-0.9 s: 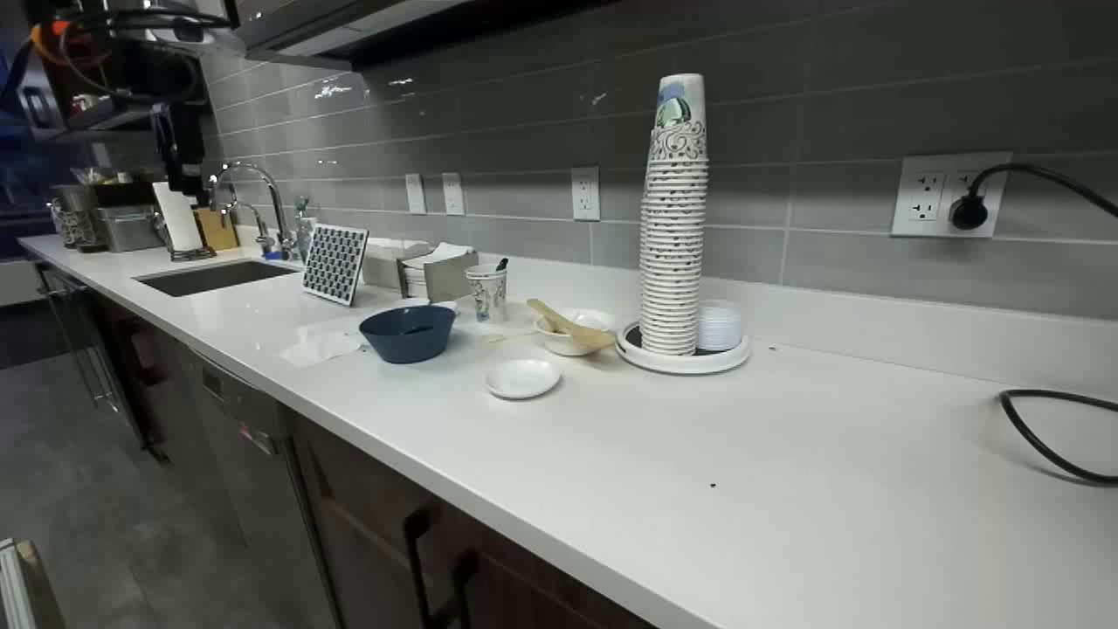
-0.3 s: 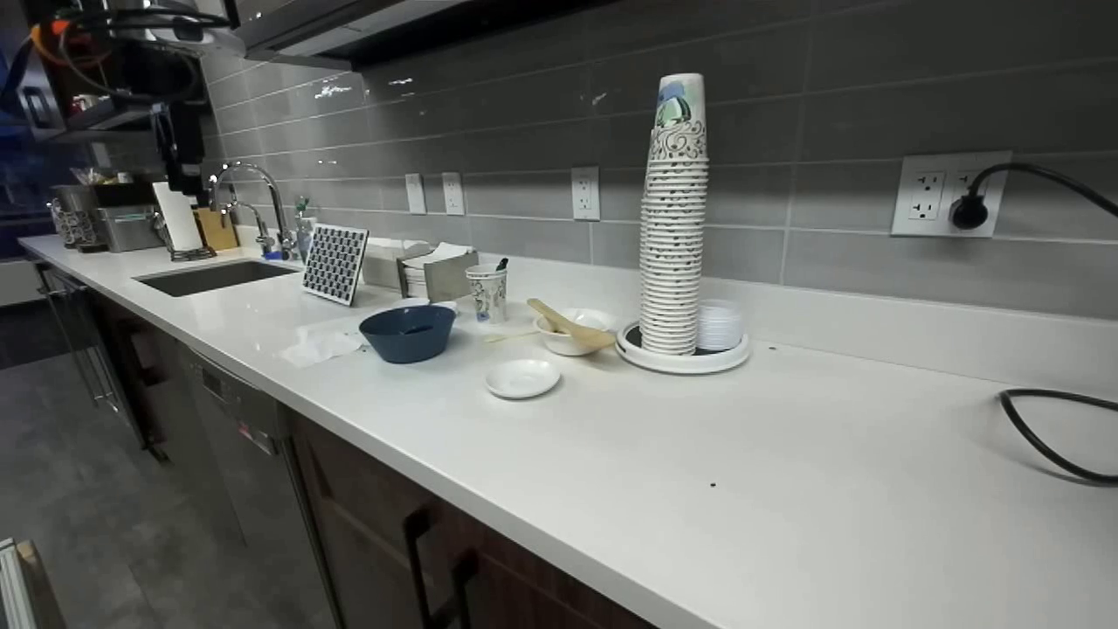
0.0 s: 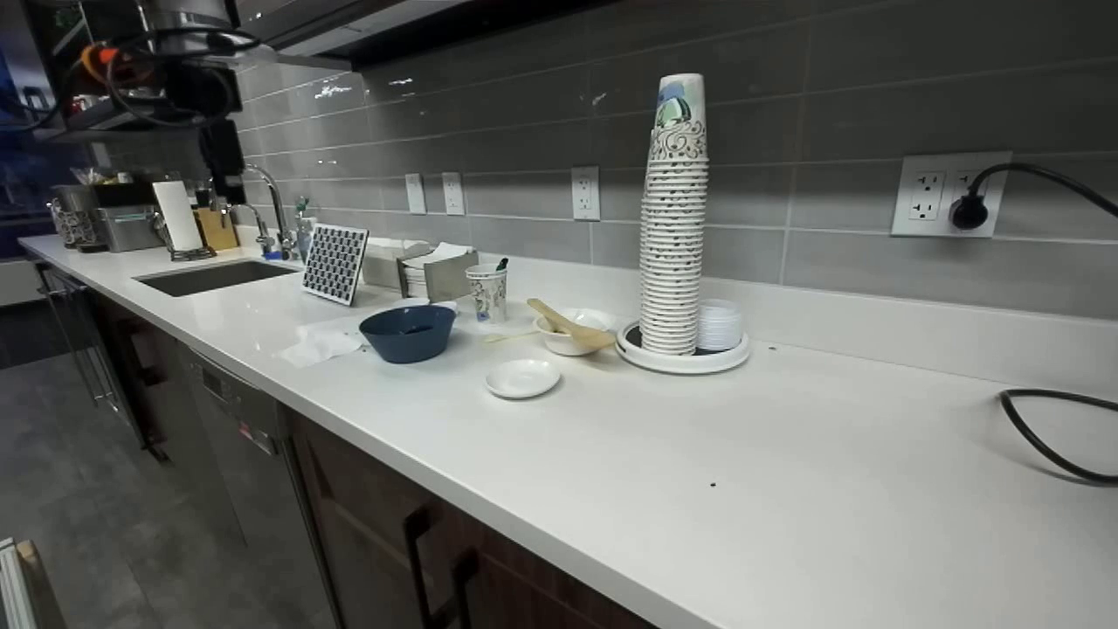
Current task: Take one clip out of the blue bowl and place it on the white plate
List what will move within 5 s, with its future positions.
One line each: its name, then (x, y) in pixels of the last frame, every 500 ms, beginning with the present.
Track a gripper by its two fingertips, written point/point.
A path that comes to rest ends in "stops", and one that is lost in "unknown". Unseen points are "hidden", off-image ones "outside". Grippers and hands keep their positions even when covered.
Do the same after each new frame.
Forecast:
gripper: (237, 202)/(227, 195) (299, 247)/(290, 238) (316, 245)/(312, 235) (398, 296)/(400, 284) (396, 305)/(399, 290) (375, 311)/(389, 291) (377, 319)/(398, 299) (384, 332)/(408, 315) (393, 336)/(403, 330) (398, 342)/(410, 334) (400, 338)/(415, 328)

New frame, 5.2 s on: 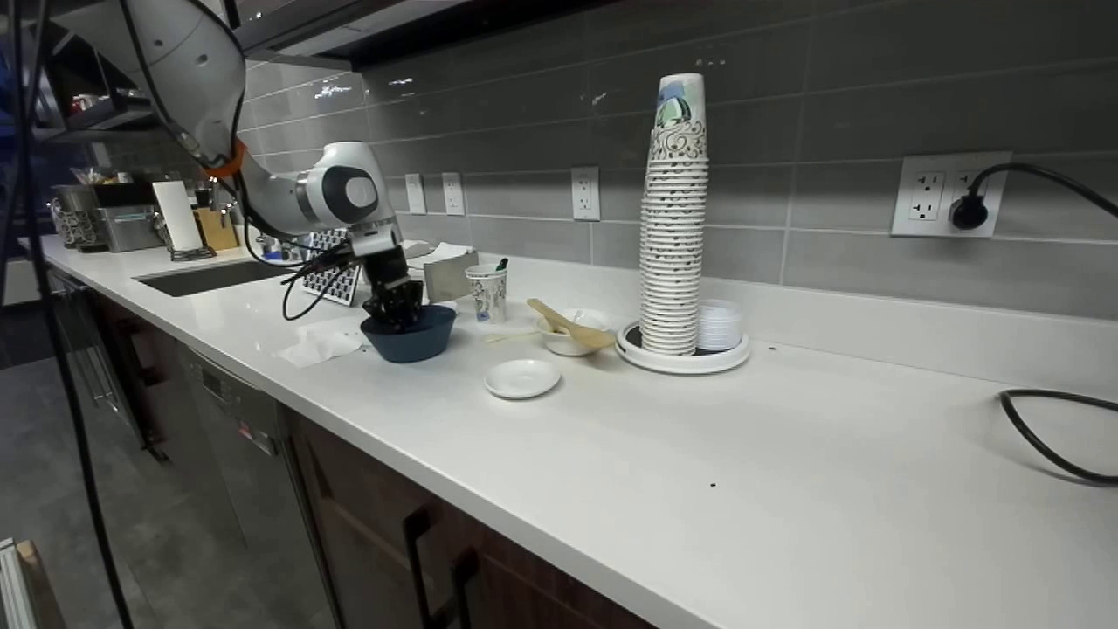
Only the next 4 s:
black binder clip: hidden hidden hidden (430, 309) (479, 308) (500, 339) (506, 354) (511, 368) (515, 381)
gripper: (404, 340)/(414, 334) (407, 341)/(412, 338) (419, 321)/(419, 321) (432, 300)/(433, 300) (477, 292)/(478, 292) (507, 329)/(508, 328) (506, 361)/(507, 361) (517, 355)/(518, 355) (509, 355)/(532, 345)

